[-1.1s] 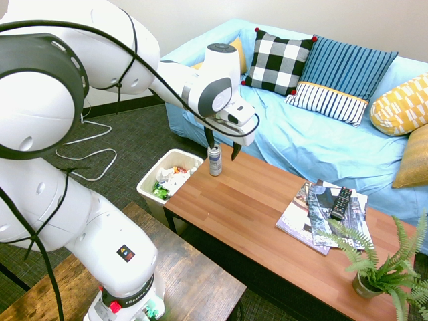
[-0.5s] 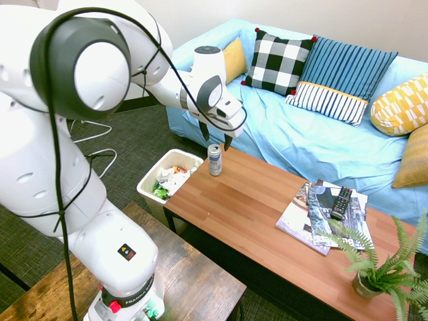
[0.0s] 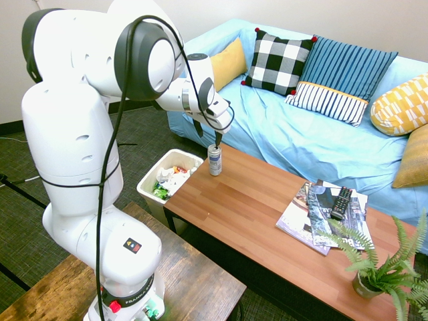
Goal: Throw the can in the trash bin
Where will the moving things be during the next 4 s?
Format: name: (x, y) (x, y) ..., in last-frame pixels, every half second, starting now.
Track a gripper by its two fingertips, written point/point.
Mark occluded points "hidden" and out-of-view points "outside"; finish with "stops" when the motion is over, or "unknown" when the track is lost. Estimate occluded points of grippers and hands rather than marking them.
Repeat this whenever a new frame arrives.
silver drink can: (215, 160) (215, 160) (215, 160) (215, 161) (209, 157) (191, 143) (184, 148) (178, 153) (174, 156)
gripper: (218, 143)/(203, 135) (220, 154)/(207, 146) (222, 162)/(209, 154) (222, 163)/(210, 155) (220, 161)/(210, 154) (192, 140)/(186, 137) (173, 152)/(167, 150) (176, 151)/(170, 150) (178, 149)/(168, 147)

